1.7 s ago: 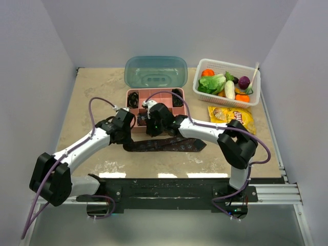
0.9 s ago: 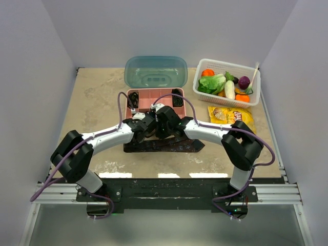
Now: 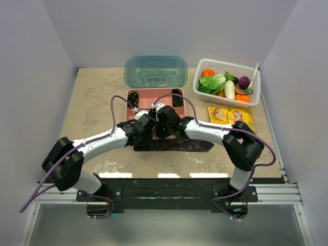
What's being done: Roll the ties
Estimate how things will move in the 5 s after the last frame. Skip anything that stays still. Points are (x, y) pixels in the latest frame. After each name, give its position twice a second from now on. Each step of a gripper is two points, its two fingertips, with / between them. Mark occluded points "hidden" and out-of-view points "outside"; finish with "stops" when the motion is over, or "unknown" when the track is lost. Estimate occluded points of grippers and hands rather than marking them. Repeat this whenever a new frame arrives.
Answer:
robot's left gripper: (138, 142)/(149, 142) (135, 137)/(149, 137) (119, 134)/(133, 129) (121, 141)/(132, 134) (124, 145)/(134, 138) (132, 145)/(141, 140) (134, 147)/(141, 143) (136, 147)/(143, 143) (135, 147)/(142, 143) (135, 149)/(141, 145) (135, 151)/(141, 147)
robot's right gripper: (157, 135)/(157, 135) (154, 132)/(154, 132) (143, 133)/(143, 133) (139, 140)/(139, 140) (145, 142)/(145, 142) (146, 143)/(146, 143) (147, 143)/(147, 143) (150, 142)/(150, 142) (150, 146)/(150, 146) (148, 149)/(148, 149) (147, 151)/(147, 151)

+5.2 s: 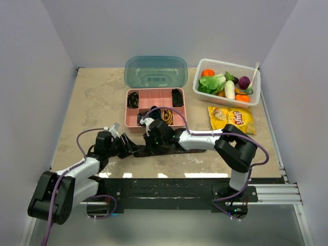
dark patterned tie: (170, 149) (172, 150) (170, 150) (169, 149) (166, 148) (161, 148) (159, 149) (160, 150) (163, 151) stops
robot's left gripper: (136, 151)/(141, 148) (138, 147)/(140, 146) (136, 142)/(139, 141) (136, 141)/(139, 140) (134, 139)/(137, 139) (127, 138)/(131, 138) (129, 142)/(132, 142) (134, 144)/(137, 144) (137, 145)/(141, 145) (136, 139)/(150, 139) (121, 133)/(138, 129)
robot's right gripper: (146, 151)/(146, 151) (146, 150)/(146, 150) (147, 147)/(147, 147) (143, 144)/(143, 144) (144, 140)/(144, 140) (157, 130)/(157, 130) (161, 132)/(161, 132) (163, 132)/(163, 132) (163, 134)/(163, 134) (163, 134)/(163, 134) (146, 133)/(146, 133)

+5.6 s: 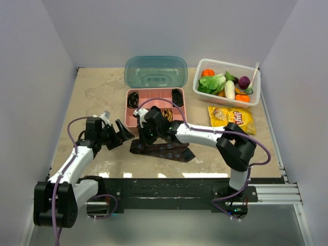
robot's left gripper: (122, 143)/(134, 136) (127, 145)/(137, 139) (129, 146)/(138, 142) (126, 146)/(136, 141) (126, 147)/(136, 141) (126, 148)/(136, 143) (128, 149)/(137, 144) (133, 150)/(137, 148) (134, 148)/(136, 146) (132, 144)/(134, 143) (133, 143)/(136, 142)
robot's right gripper: (140, 142)/(140, 142) (147, 149)/(147, 149) (149, 149)/(149, 149) (144, 142)/(144, 142) (141, 146)/(141, 146) (139, 147)/(139, 147) (140, 148)/(140, 148) (142, 147)/(142, 147) (144, 147)/(144, 147) (145, 147)/(145, 147) (140, 144)/(140, 144)

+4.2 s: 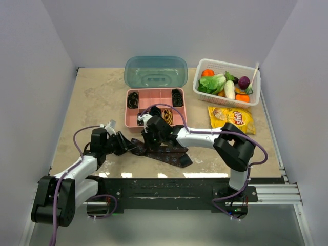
dark patterned tie: (163, 153) (160, 150) (160, 150) (156, 146) (154, 146) (156, 146) (159, 147) (161, 146) stops
robot's left gripper: (133, 147)/(136, 146) (132, 143)/(135, 142) (133, 143)/(136, 142) (131, 137)/(134, 136) (127, 138)/(132, 137) (131, 138)/(135, 138) (135, 140)/(140, 141) (139, 142)/(143, 143) (144, 143)/(153, 144) (147, 143)/(160, 144) (145, 138)/(151, 138)
robot's right gripper: (145, 147)/(145, 147) (143, 145)/(143, 145) (140, 144)/(140, 144) (143, 137)/(143, 137) (154, 136)/(154, 136) (158, 137)/(158, 137) (163, 138)/(163, 138) (165, 140)/(165, 140) (165, 139)/(165, 139) (164, 138)/(164, 138) (159, 133)/(159, 133)

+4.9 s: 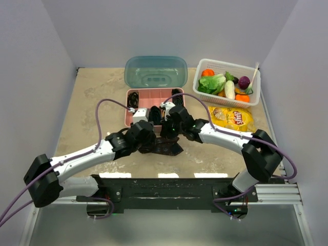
robot's left gripper: (146, 137)/(155, 137) (144, 150)/(144, 150) (145, 154)/(145, 154) (144, 151)/(144, 151) (144, 147)/(144, 147) (139, 146)/(147, 146) (136, 138)/(151, 138) (133, 138)/(148, 138) (132, 138)/(148, 138) (132, 138)/(147, 138) (152, 143)/(152, 143)
robot's right gripper: (161, 134)/(161, 134) (154, 134)/(154, 134) (150, 134)/(150, 134) (148, 136)/(148, 136) (151, 134)/(151, 134) (161, 134)/(165, 132) (174, 140)/(182, 137) (178, 142)/(180, 141) (178, 141)/(178, 141) (177, 143)/(177, 143) (176, 146)/(176, 146)

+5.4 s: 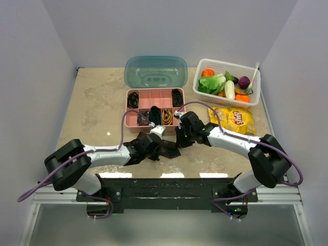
dark patterned tie: (159, 145) (160, 144) (161, 144) (161, 144) (161, 144) (162, 144) (163, 145) (163, 144) (165, 145) (174, 147) (182, 148)
robot's left gripper: (160, 153)/(160, 153) (163, 151)/(163, 151) (163, 151)/(163, 151) (163, 147)/(165, 147) (152, 137)/(152, 137) (148, 152)/(148, 152) (150, 153)/(150, 153) (149, 148)/(149, 148) (149, 147)/(149, 147) (143, 146)/(151, 147) (144, 135)/(157, 136)
robot's right gripper: (176, 146)/(176, 146) (177, 149)/(177, 149) (180, 152)/(180, 152) (177, 148)/(185, 146) (169, 138)/(177, 135) (164, 147)/(164, 147) (163, 148)/(163, 148) (163, 149)/(163, 149) (165, 151)/(165, 151) (178, 154)/(178, 154) (182, 144)/(184, 143)

